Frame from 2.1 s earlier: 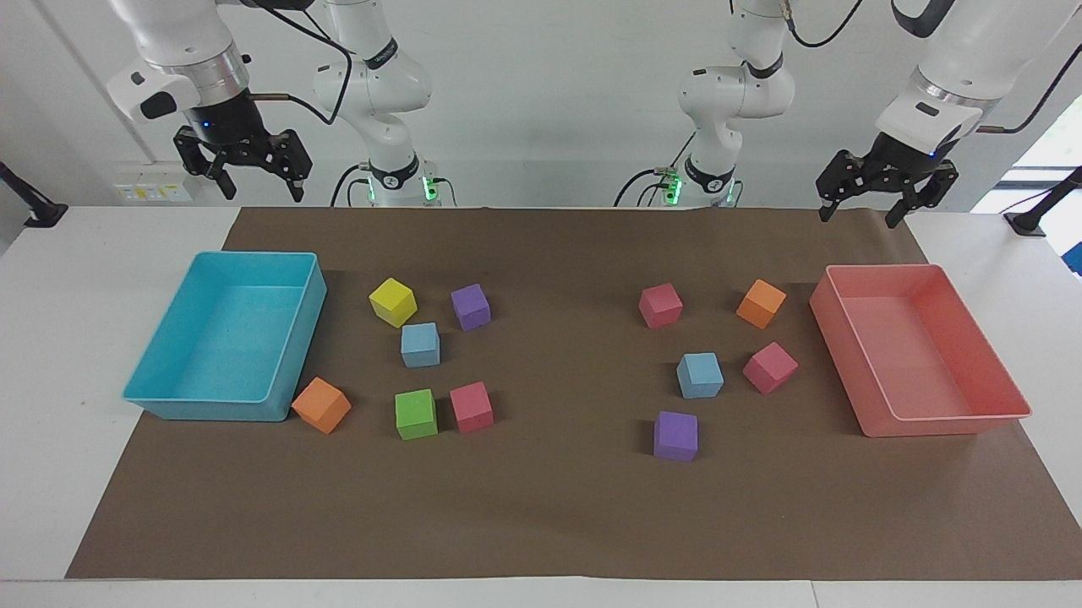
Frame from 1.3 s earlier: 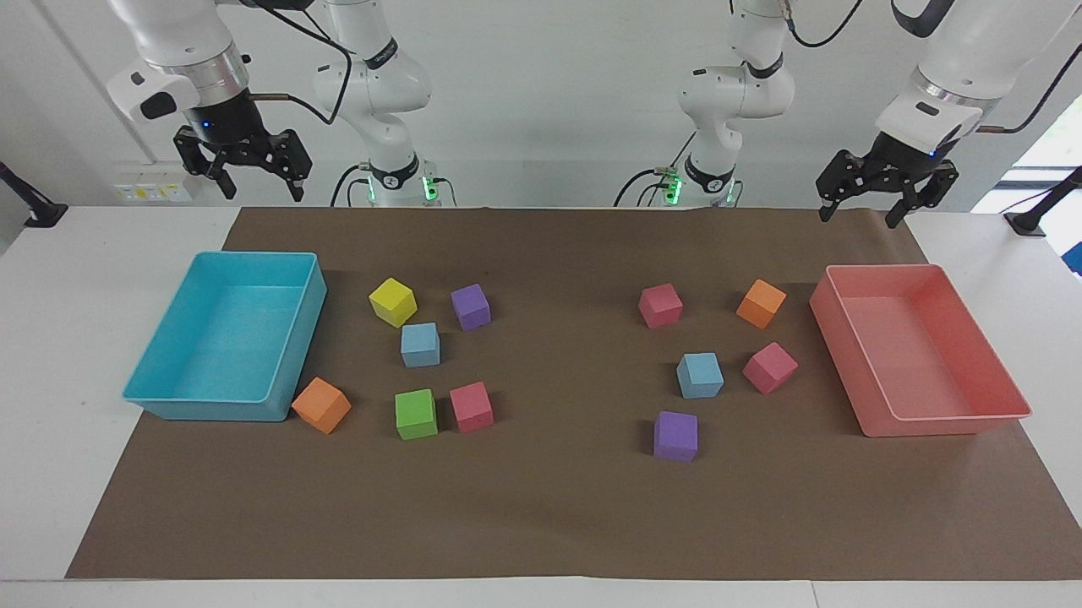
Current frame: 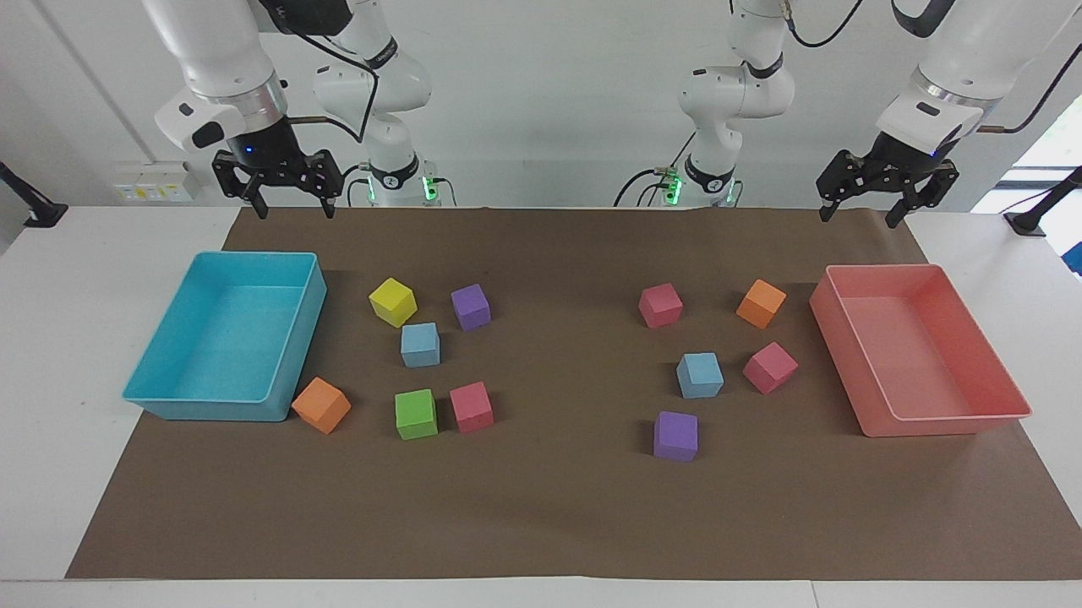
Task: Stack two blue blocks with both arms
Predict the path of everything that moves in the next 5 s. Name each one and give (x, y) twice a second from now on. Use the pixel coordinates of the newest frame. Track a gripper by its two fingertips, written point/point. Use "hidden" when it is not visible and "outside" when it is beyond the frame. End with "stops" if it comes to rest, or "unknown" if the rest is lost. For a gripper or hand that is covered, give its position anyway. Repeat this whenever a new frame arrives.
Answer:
light blue block: (421, 345) (421, 345) (421, 345) (421, 345) (421, 345) (421, 345) (421, 345) (421, 345) (418, 348) (416, 316) (460, 309)
robot's right gripper: (265, 213)/(326, 214) (316, 260)/(374, 259) (353, 312)/(406, 311) (378, 327)/(426, 327) (393, 342)/(439, 341) (395, 345)/(440, 345) (397, 348)/(441, 348) (399, 349)/(439, 348) (405, 352)/(435, 352) (404, 320)/(436, 319) (441, 311)/(474, 310)

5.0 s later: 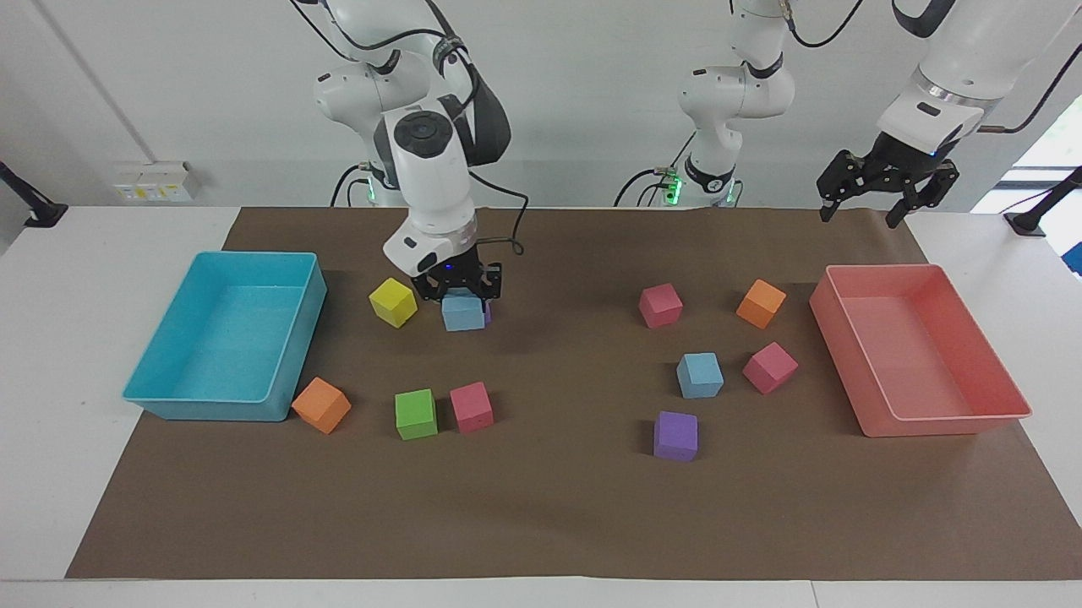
light blue block: (463, 309) (541, 324) (573, 338) stops
robot's left gripper: (828, 218)/(890, 222) (828, 218)/(890, 222) (828, 218)/(890, 222) (828, 218)/(890, 222) (828, 218)/(890, 222) (826, 217)/(888, 222) (823, 217)/(885, 222) (823, 221)/(884, 226) (822, 236)/(884, 240) (795, 293)/(853, 297) (738, 336)/(791, 337)
robot's right gripper: (446, 311)/(479, 311) (529, 326)/(561, 327) (558, 343)/(589, 344) (560, 347)/(590, 348) (557, 347)/(586, 348) (556, 347)/(585, 348) (551, 344)/(591, 346) (541, 330)/(590, 331) (498, 334)/(548, 327) (497, 343)/(538, 331) (510, 343)/(545, 333)

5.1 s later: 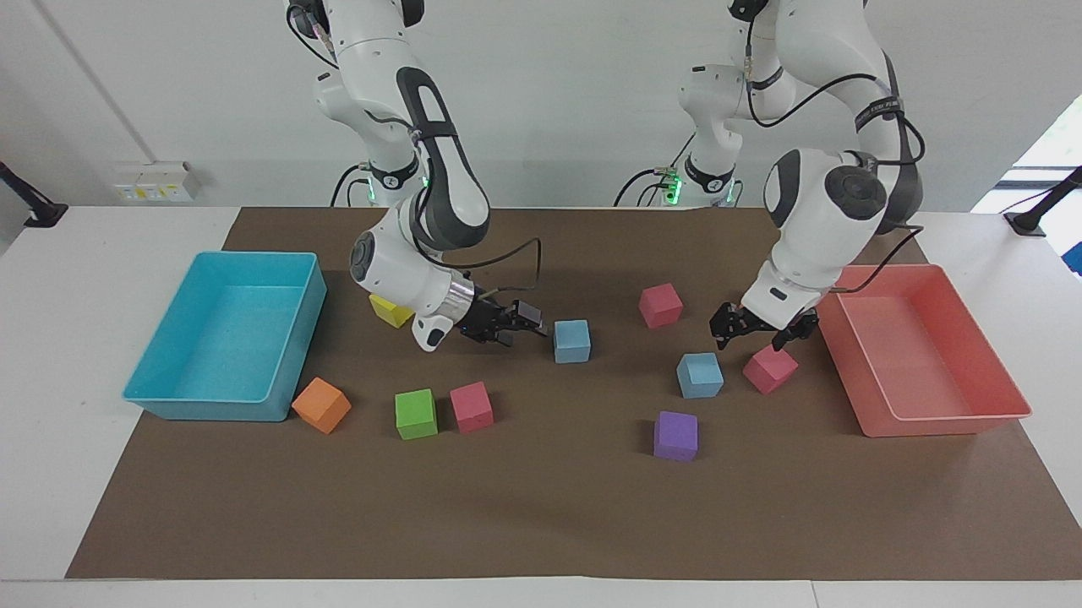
light blue block: (700, 375) (700, 375) (700, 375) (700, 375) (703, 375) (703, 375) (677, 361) (615, 341) (579, 330) stops
robot's left gripper: (726, 345)/(777, 346) (697, 365)/(745, 364) (685, 372)/(731, 371) (681, 377)/(726, 376) (687, 380)/(715, 379) (687, 379)/(715, 379) (663, 365)/(692, 362) (598, 345)/(628, 342) (561, 332)/(590, 330) stops
robot's right gripper: (511, 343)/(544, 334) (519, 344)/(525, 343) (521, 345)/(521, 345) (529, 344)/(529, 344) stops

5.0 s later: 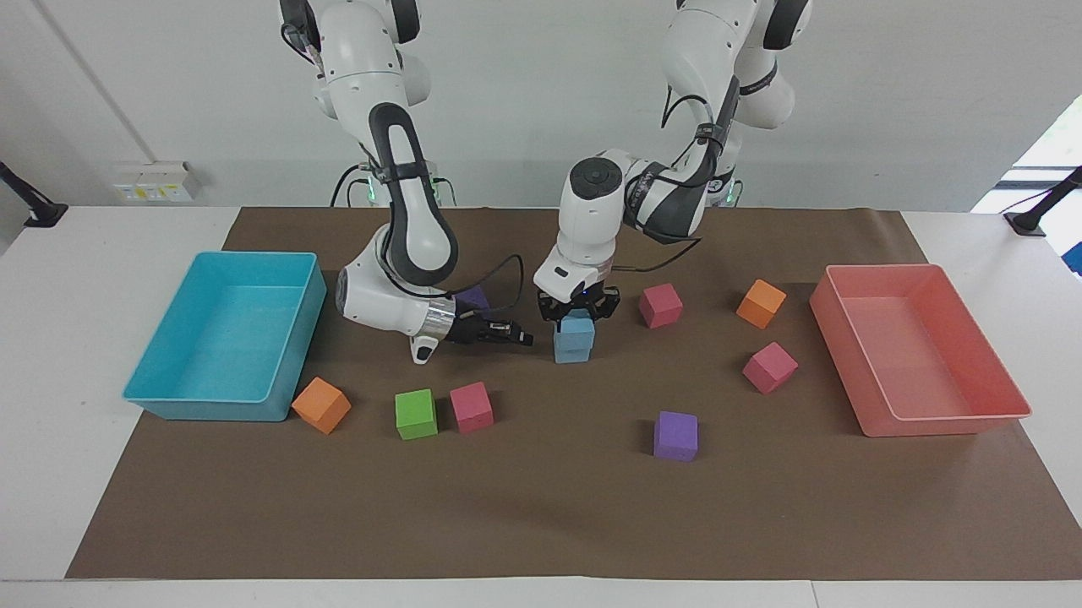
robot's left gripper: (560, 331)/(587, 330) (559, 330)/(586, 329) (556, 324)/(583, 323) (556, 323)/(583, 321) (553, 321)/(580, 319) (554, 321)/(581, 320) (551, 321)/(587, 319) (547, 320)/(593, 317) (583, 315)/(631, 311) (675, 294)/(728, 291) (750, 286)/(807, 286)
robot's right gripper: (530, 343)/(530, 343) (530, 343)/(530, 343) (530, 343)/(530, 343) (530, 343)/(530, 343) (530, 343)/(530, 343) (530, 343)/(530, 343) (530, 343)/(530, 343) (530, 343)/(530, 343) (530, 343)/(530, 343) (516, 341)/(518, 341) (458, 345)/(490, 335)

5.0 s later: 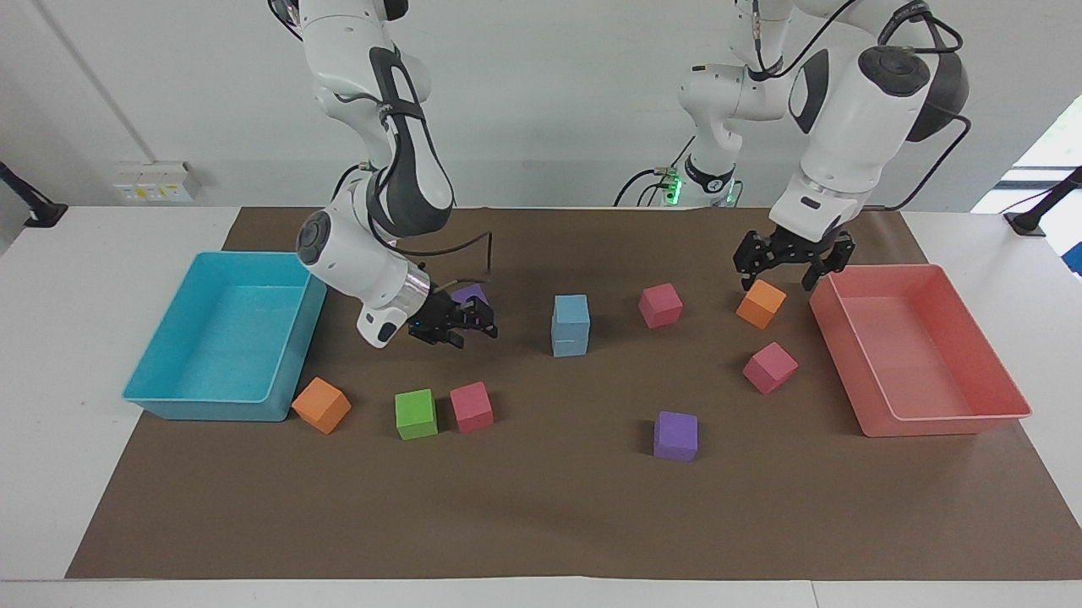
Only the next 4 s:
robot's left gripper: (745, 289)/(801, 289) (801, 251)/(861, 252) (806, 230)/(866, 231) (812, 225)/(871, 225) stops
robot's right gripper: (464, 345)/(493, 336) (396, 344)/(446, 335) (341, 326)/(394, 321) (294, 300)/(349, 298) (262, 255)/(321, 255) (244, 226)/(306, 228) (247, 209)/(308, 211) (246, 205)/(308, 207) (232, 192)/(296, 195)

